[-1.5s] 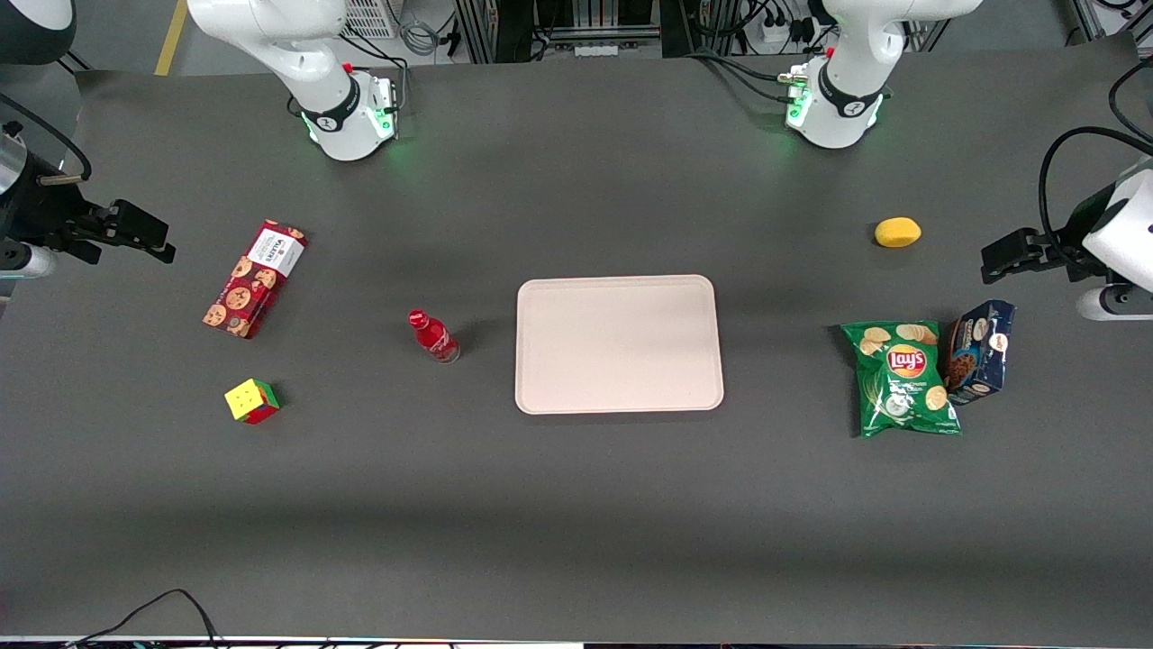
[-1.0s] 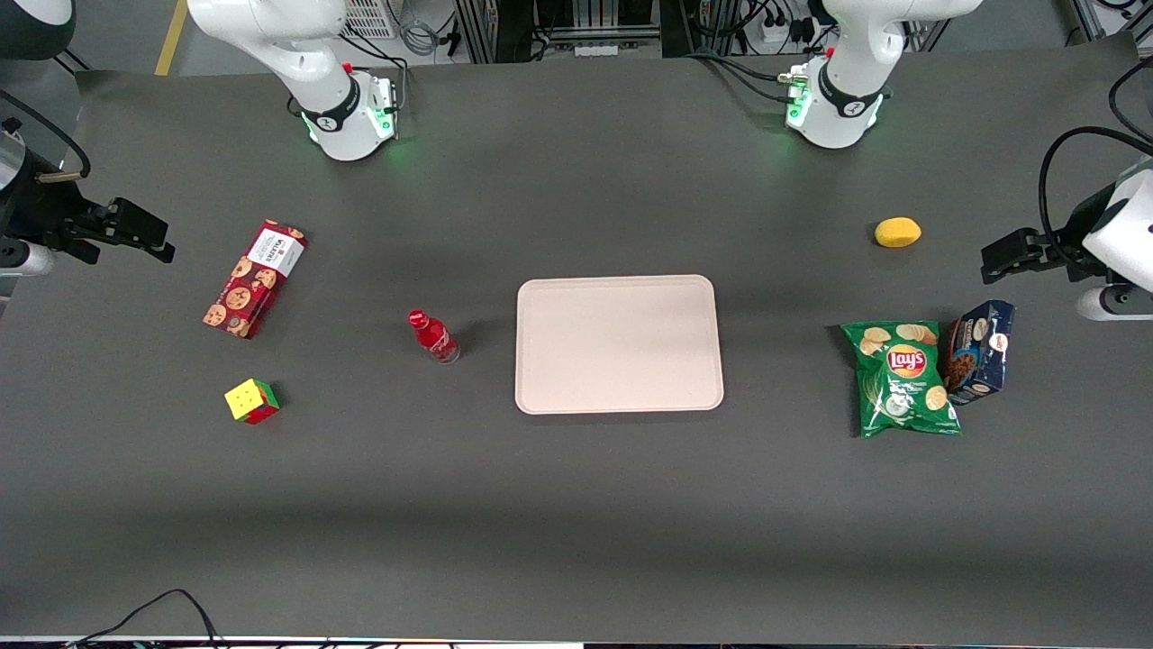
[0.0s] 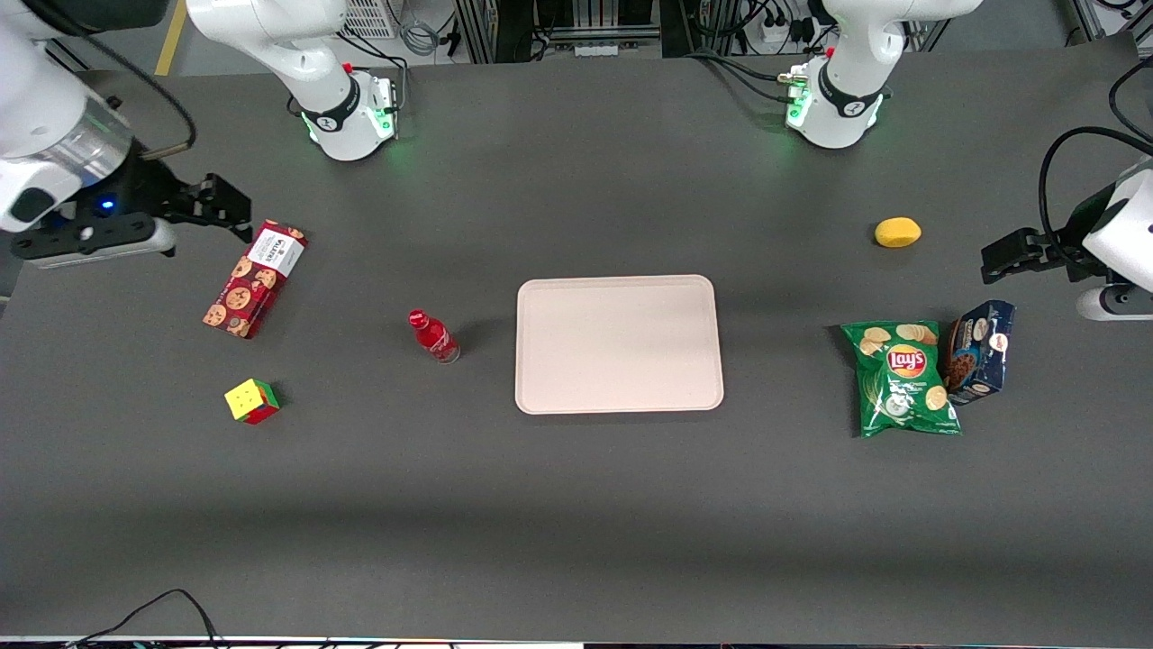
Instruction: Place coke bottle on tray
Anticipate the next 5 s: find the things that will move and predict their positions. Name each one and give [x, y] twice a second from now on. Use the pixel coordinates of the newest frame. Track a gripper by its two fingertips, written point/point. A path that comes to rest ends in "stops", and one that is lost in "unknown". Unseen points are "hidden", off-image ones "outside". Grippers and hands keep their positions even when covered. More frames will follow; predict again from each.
gripper: [171, 251]/[242, 240] [283, 221]/[353, 204] [315, 232]/[381, 214] [347, 291]/[406, 274] [366, 312]/[420, 297] [379, 323]/[432, 313] [387, 332]/[438, 321] [392, 331]/[442, 320] [412, 325]/[446, 318] [420, 325]/[438, 321] [405, 319]/[424, 315]

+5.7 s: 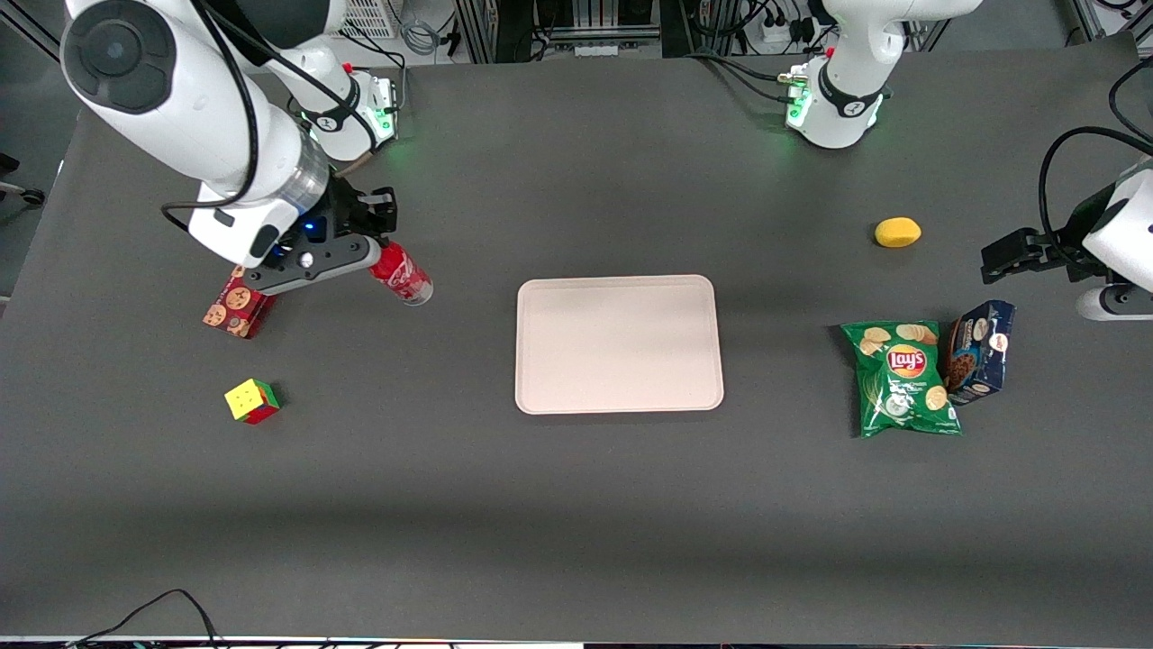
red coke bottle: [400, 272] [447, 293] [495, 314] [531, 331] stops
gripper: [361, 247]/[384, 241] [487, 244]/[509, 239] [511, 301]/[530, 297] [515, 322]/[534, 317] [520, 323]/[538, 319] [504, 329]/[549, 318] [500, 334]/[552, 321] [430, 319]/[493, 308] [279, 261]/[352, 253] [231, 262]/[297, 262] [166, 268]/[226, 276]

